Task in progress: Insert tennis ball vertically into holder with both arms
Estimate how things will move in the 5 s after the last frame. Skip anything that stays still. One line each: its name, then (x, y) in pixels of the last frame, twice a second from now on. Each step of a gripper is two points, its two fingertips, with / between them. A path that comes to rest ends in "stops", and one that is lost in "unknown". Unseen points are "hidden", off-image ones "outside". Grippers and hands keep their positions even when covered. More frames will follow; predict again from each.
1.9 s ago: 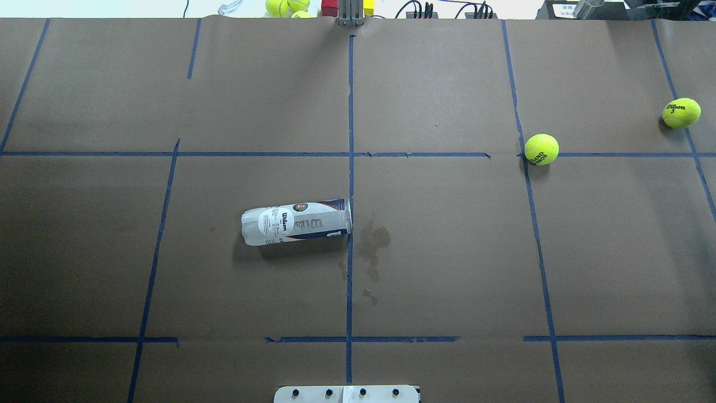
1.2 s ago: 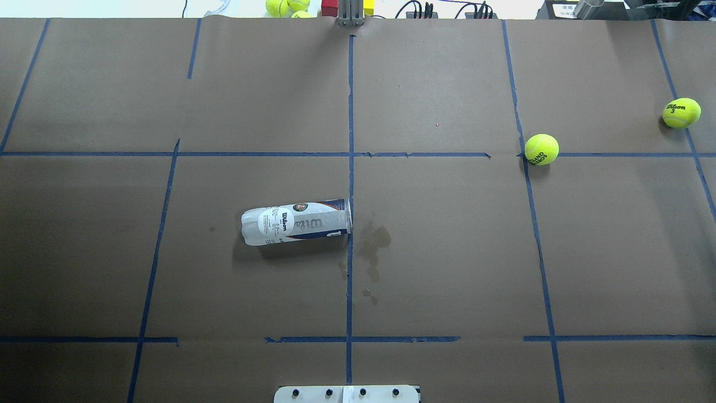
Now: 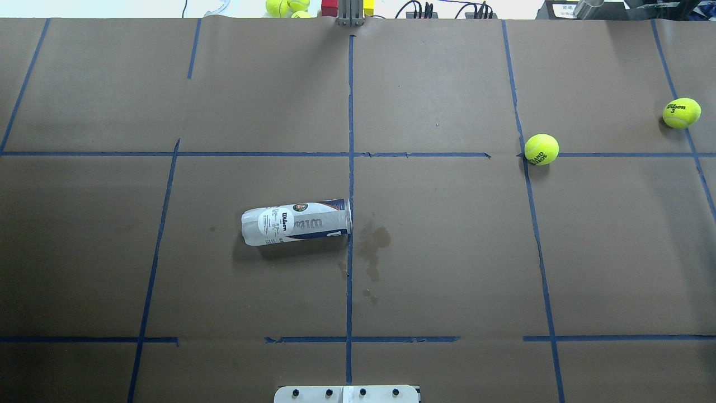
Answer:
robot's left gripper: outside outside (92, 101)/(115, 128) (221, 125)/(242, 159) (288, 151)/(308, 190) (316, 166)/(330, 208) (319, 178)/(328, 220) (329, 193)/(338, 236) (333, 191)/(341, 232) (327, 197)/(335, 237) (330, 203)/(337, 243)

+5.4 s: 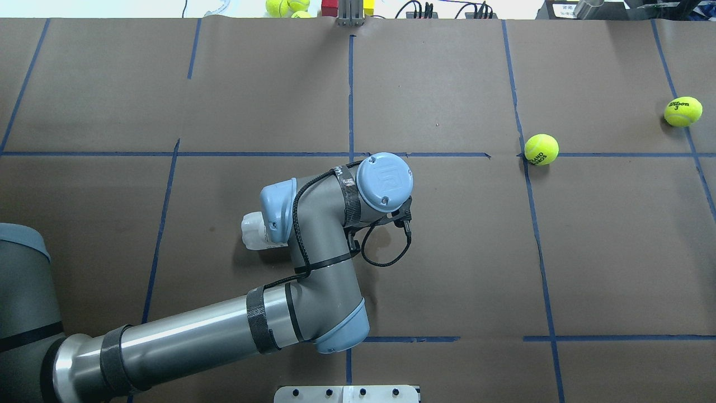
clear tennis ball can: (296, 225) (296, 229) (298, 229) (312, 214) (333, 191) (355, 168) (361, 175) (366, 184) (365, 192) (362, 195) (361, 197)
yellow tennis ball: (541, 149) (541, 149) (541, 149) (541, 149) (541, 149) (541, 149) (541, 149) (541, 149) (541, 149) (541, 149) (527, 145)
robot's left gripper: (329, 206)/(336, 245) (327, 211)/(333, 248) (328, 216)/(333, 244) (343, 203)/(348, 230) (361, 162)/(371, 193) (370, 141)/(385, 170) (386, 136)/(401, 167) (382, 156)/(395, 186) (370, 170)/(382, 201) stops
robot's right gripper: outside outside outside outside outside outside (674, 106)/(710, 108) (587, 107)/(625, 111) (534, 127)/(573, 130) (525, 148)/(563, 149) (519, 148)/(555, 148)

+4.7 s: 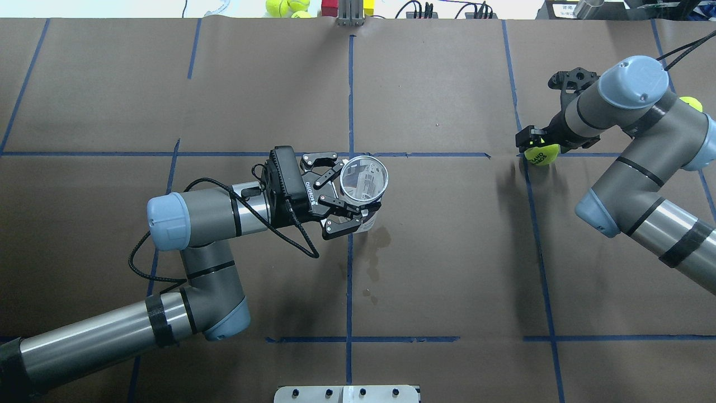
clear tennis ball can: (361, 195) (361, 200) (361, 204) (360, 209) (359, 210) stops
yellow tennis ball: (541, 149) (516, 143) (491, 136) (465, 130) (434, 150) (402, 171) (370, 191) (357, 192) (356, 189) (357, 216) (357, 221)
robot's left gripper: (367, 171)/(380, 202) (363, 172)/(376, 203) (362, 177)/(375, 208) (366, 185)/(379, 216) (364, 186)/(378, 217) stops
robot's right gripper: (521, 149)/(559, 149) (521, 144)/(549, 144) (500, 124)/(528, 126) (446, 122)/(479, 131) (395, 141)/(430, 154) (366, 165)/(402, 175) (350, 179)/(386, 189) (338, 179)/(374, 189) (338, 176)/(374, 186) (328, 170)/(380, 188) (351, 153)/(402, 174)

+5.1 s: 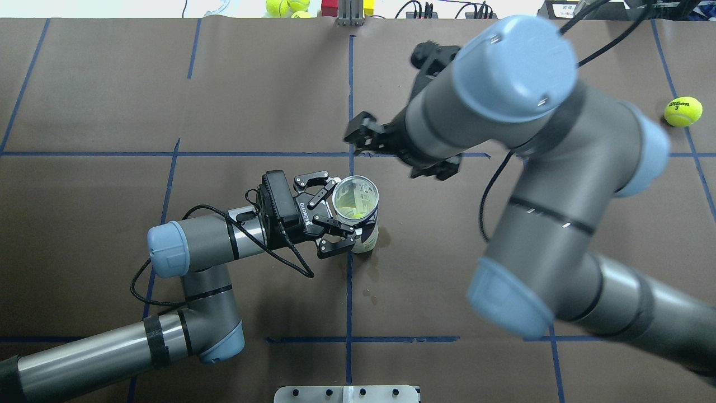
yellow tennis ball: (682, 112) (682, 112) (682, 112) (682, 112) (682, 112) (682, 112) (682, 112) (682, 109) (669, 75) (569, 97) (434, 163)
robot's right gripper: (363, 149)/(414, 169) (522, 110)/(572, 118) (656, 108)/(707, 100) (681, 109)/outside (675, 110)/(714, 99) (670, 116)/(710, 103) (666, 123)/(705, 109) (670, 121)/(702, 108) (658, 86)/(684, 77) (554, 99)/(586, 100) (412, 165)/(448, 176)

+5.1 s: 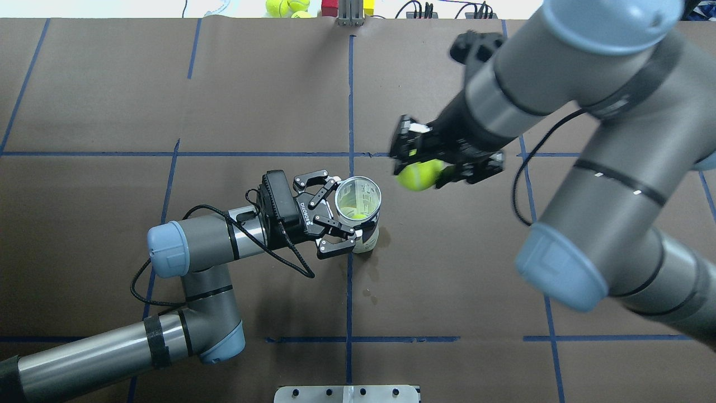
yellow tennis ball: (420, 170) (376, 183) (359, 191) (358, 201) (355, 206) (358, 211) stops
robot's left gripper: (357, 185)/(374, 223) (357, 184)/(374, 222) (357, 184)/(374, 222) (357, 184)/(374, 223) (347, 177)/(365, 219) (314, 177)/(332, 218) (303, 180)/(321, 222) (264, 144)/(285, 184) (190, 89)/(216, 124) (98, 79)/(131, 107) outside/(30, 94)
robot's right gripper: (400, 169)/(437, 180) (341, 184)/(379, 197) (338, 188)/(375, 200) (332, 182)/(385, 200) (349, 162)/(402, 182) (399, 124)/(452, 146) (417, 111)/(469, 134) (508, 91)/(559, 104) (636, 74)/(689, 74) (705, 61)/outside (715, 89)/outside

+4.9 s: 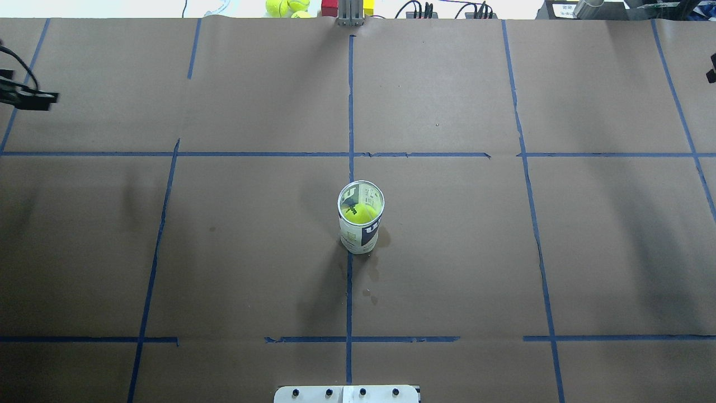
robot's left gripper: (12, 76)/(54, 97) outside outside outside outside outside outside outside outside outside outside
robot's right gripper: (712, 79)/outside outside outside outside outside outside outside outside outside stops

